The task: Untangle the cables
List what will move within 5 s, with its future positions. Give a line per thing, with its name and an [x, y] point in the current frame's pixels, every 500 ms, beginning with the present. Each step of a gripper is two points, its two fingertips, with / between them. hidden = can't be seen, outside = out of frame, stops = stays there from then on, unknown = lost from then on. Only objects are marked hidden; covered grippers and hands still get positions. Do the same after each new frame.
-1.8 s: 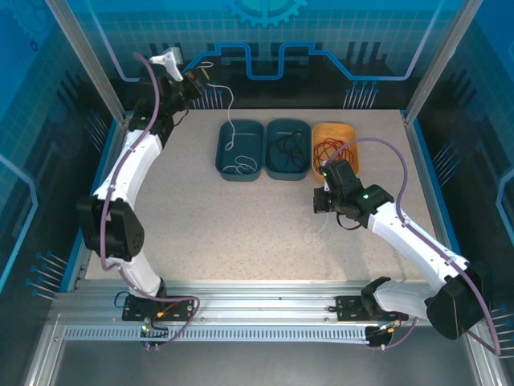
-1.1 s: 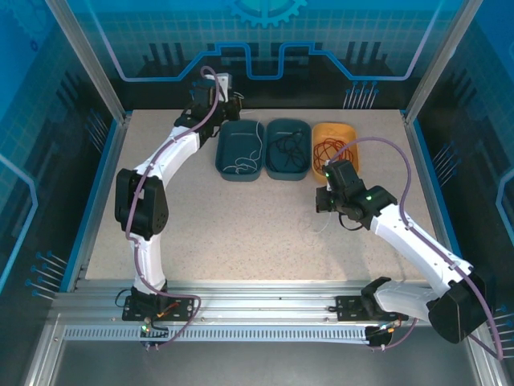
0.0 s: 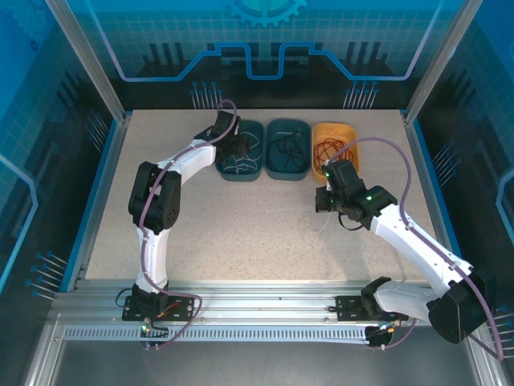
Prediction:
white cable: [313, 228] [312, 227] [300, 212] [283, 179] [258, 157] [247, 147] [245, 142] [245, 143] [246, 146] [246, 150] [246, 154]
robot's left gripper: [233, 148]/[244, 147] [216, 143]/[242, 138] [188, 164]/[215, 157] [172, 195]/[198, 187] [171, 218]/[195, 209] [173, 224]/[197, 214] [175, 228]/[198, 218] stops
robot's right gripper: [323, 195]/[323, 195] [320, 192]/[320, 192] [309, 169]/[309, 169] [285, 132]/[285, 132] [253, 107]/[253, 107] [243, 101]/[243, 101] [237, 91]/[237, 91] [236, 93]/[236, 93] [242, 103]/[242, 103] [241, 124]/[243, 123] [238, 142]/[246, 139]

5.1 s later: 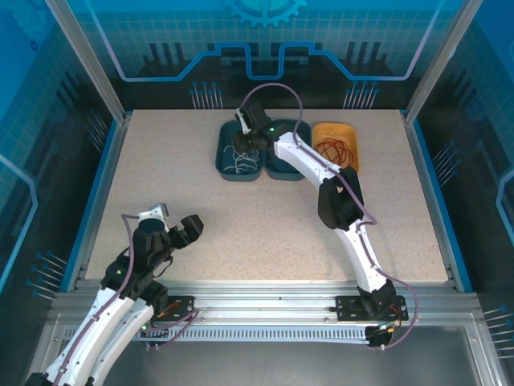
robot's left gripper: [175, 230]/[198, 220] [175, 230]/[197, 219] [172, 224]/[195, 214] [171, 205]/[199, 199] [161, 189]/[188, 183] [164, 184]/[191, 184] [174, 185]/[199, 187] [172, 177]/[198, 179] stops
robot's right gripper: [238, 144]/[248, 141] [258, 148]/[277, 142] [303, 176]/[334, 170] [345, 194]/[376, 197] [358, 193]/[389, 198] [356, 195]/[387, 199] [354, 195]/[384, 198] [346, 192]/[375, 193] [339, 183]/[367, 182] [331, 180]/[357, 176] [334, 179]/[361, 176]

